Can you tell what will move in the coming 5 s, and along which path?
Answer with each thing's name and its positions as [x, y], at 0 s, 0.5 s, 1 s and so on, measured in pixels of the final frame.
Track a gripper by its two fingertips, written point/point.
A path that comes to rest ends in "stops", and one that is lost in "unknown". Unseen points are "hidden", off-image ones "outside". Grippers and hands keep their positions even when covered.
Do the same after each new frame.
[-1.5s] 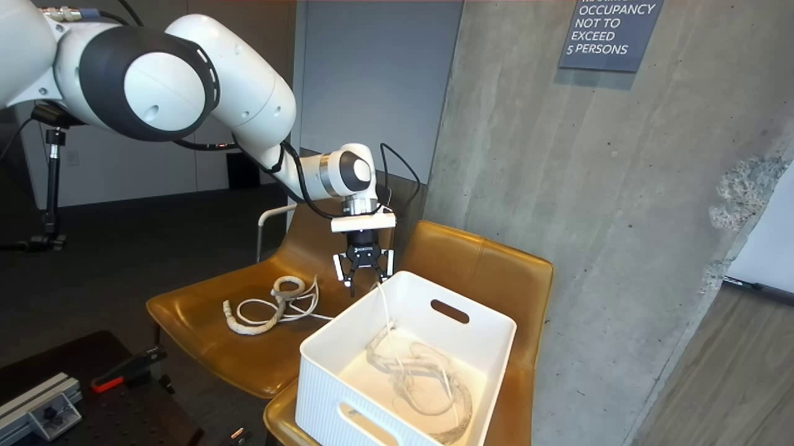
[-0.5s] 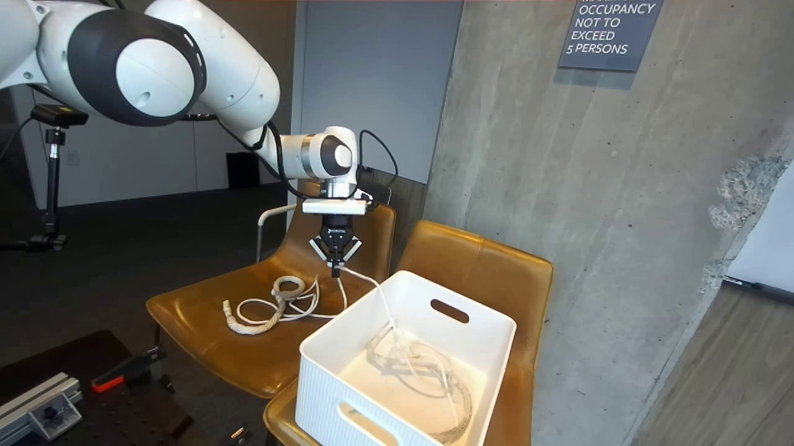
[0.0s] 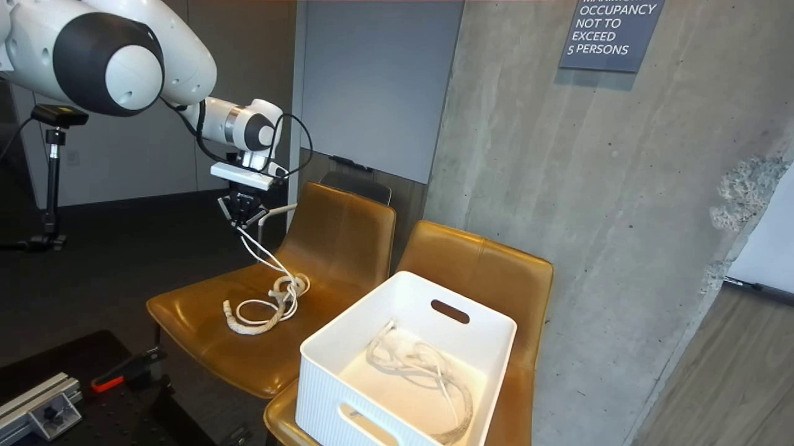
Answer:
thin white cord: [269, 282] [273, 288] [278, 294] [282, 300] stops
gripper: [242, 236]/[241, 236] [235, 238]/[234, 238] [262, 250]/[260, 250] [266, 247]/[249, 242] [322, 235]/[292, 227] [386, 253]/[351, 243] [407, 266]/[370, 253] [410, 274]/[372, 261] [449, 306]/[409, 294] [477, 322]/[434, 313] [455, 322]/[416, 314]

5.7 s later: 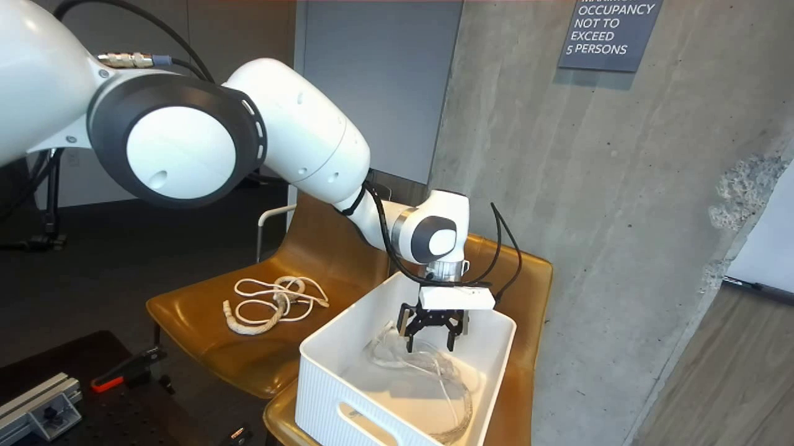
off-white rope bundle: [422, 378] [427, 378] [425, 378] [424, 376] [424, 368] [417, 337] [405, 293] [363, 246] [295, 235] [289, 246] [293, 259]
gripper: [449, 349]/[412, 350] [461, 372]/[424, 378] [458, 384]/[429, 388] [450, 383]/[442, 385] [446, 377]/[440, 378] [456, 333]/[449, 334] [440, 262]/[433, 263] [372, 208]/[367, 209] [310, 194]/[304, 195] [282, 217]/[277, 217] [298, 236]/[293, 236]

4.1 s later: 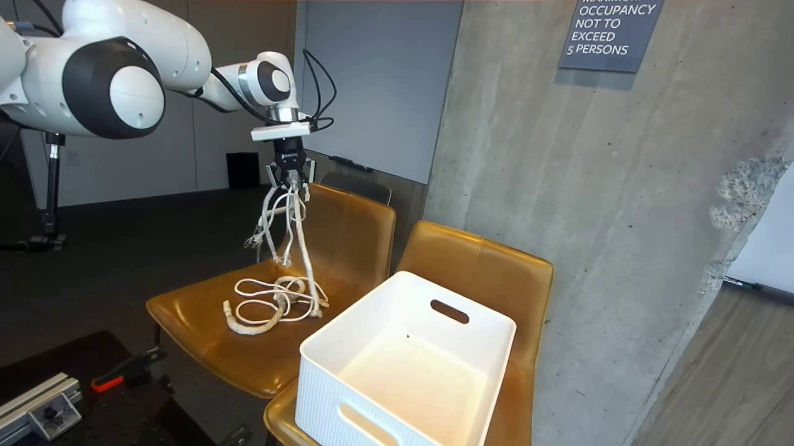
off-white rope bundle: [285, 234] [289, 247] [293, 261] [296, 271] [291, 272] [287, 274] [288, 305] stops
gripper: [303, 196]/[298, 196] [283, 221]/[278, 221] [301, 237]/[296, 237] [323, 239]/[318, 239] [312, 233]/[307, 233] [301, 242]/[296, 242] [323, 249]/[303, 248] [377, 246]/[347, 244] [434, 275]/[393, 271] stops

